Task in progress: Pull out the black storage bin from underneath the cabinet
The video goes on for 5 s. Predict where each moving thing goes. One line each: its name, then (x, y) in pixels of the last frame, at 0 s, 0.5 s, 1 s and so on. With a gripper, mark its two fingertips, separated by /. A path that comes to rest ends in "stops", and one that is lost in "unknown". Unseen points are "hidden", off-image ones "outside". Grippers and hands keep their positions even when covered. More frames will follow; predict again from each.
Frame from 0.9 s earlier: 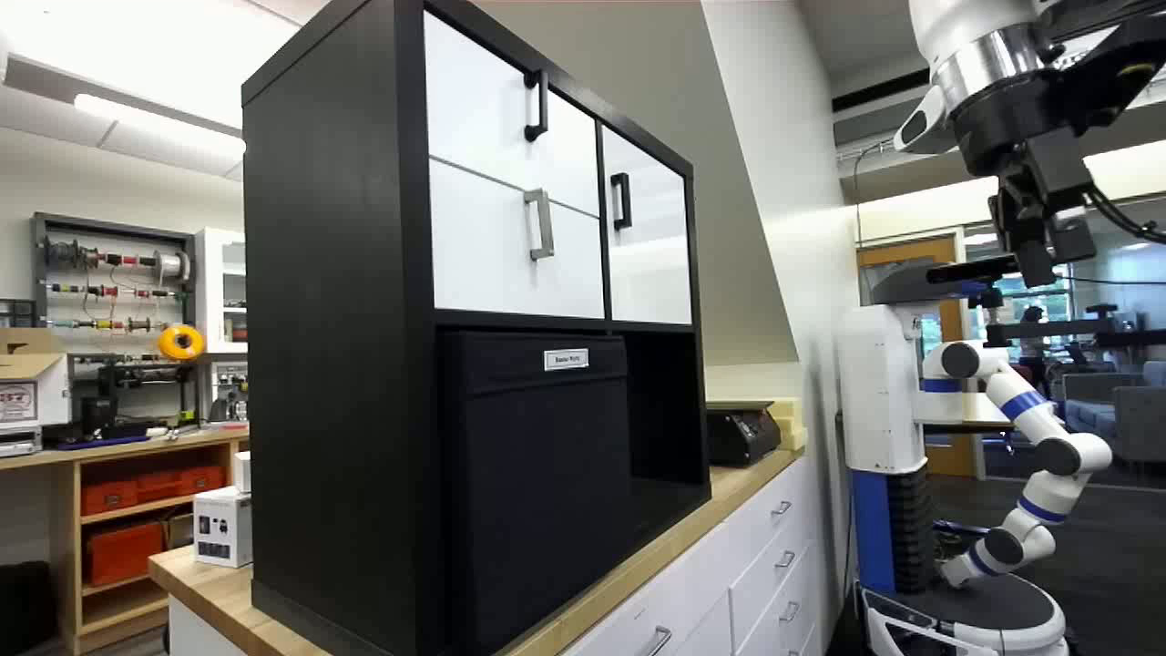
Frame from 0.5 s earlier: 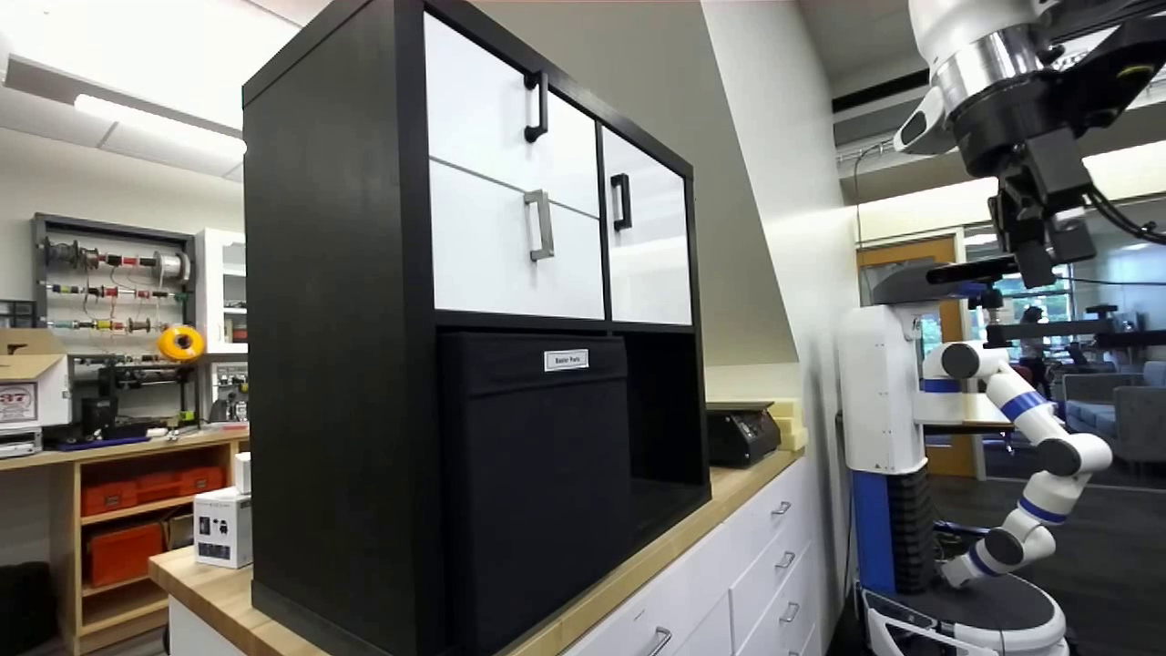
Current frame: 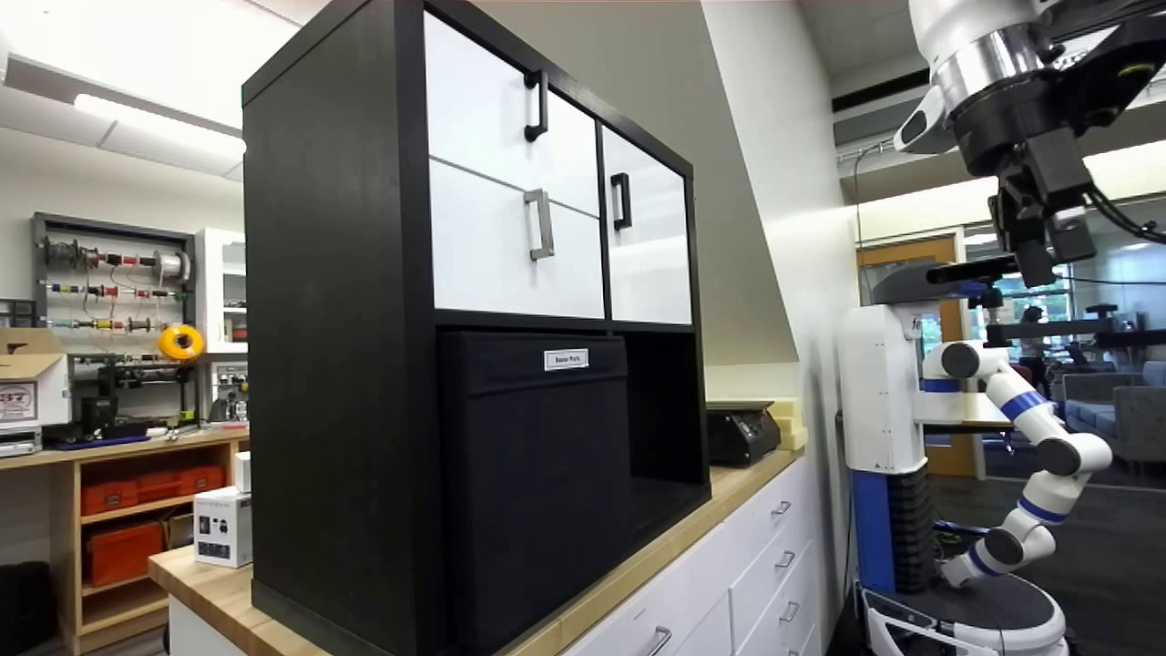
gripper: (1039, 285)/(1073, 263) (1039, 285)/(1073, 263) (1039, 285)/(1073, 263) (1039, 285)/(1073, 263) (1039, 285)/(1073, 263) (952, 302)/(975, 288) (838, 328)/(846, 323) (744, 343)/(739, 343) (675, 347)/(674, 352) (640, 313)/(648, 322) (619, 311)/(631, 328)

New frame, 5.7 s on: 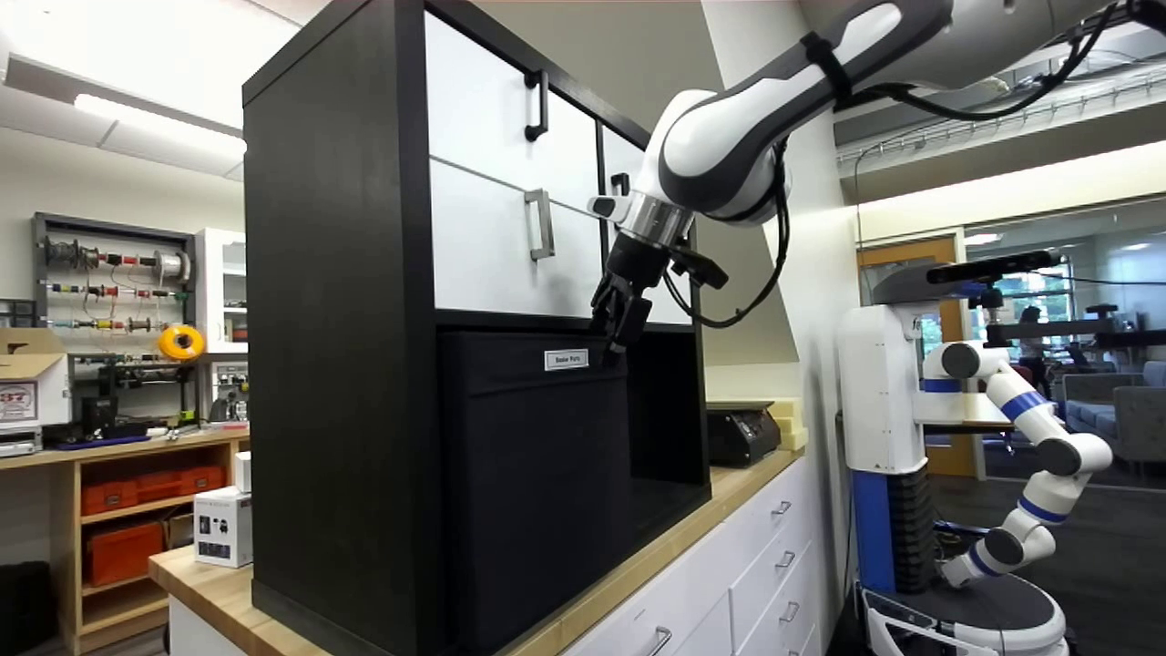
black fabric storage bin: (507, 474) (507, 474) (507, 474) (507, 474) (514, 477) (534, 483) (559, 490) (568, 492) (577, 495) stops
gripper: (592, 342)/(607, 367) (586, 347)/(603, 371) (579, 360)/(596, 382) (582, 366)/(588, 375) (590, 369)/(595, 375) (622, 370)/(628, 375) (669, 372)/(676, 377) (697, 374)/(706, 380) (701, 356)/(720, 369) (677, 256)/(714, 281) (730, 228)/(774, 234)

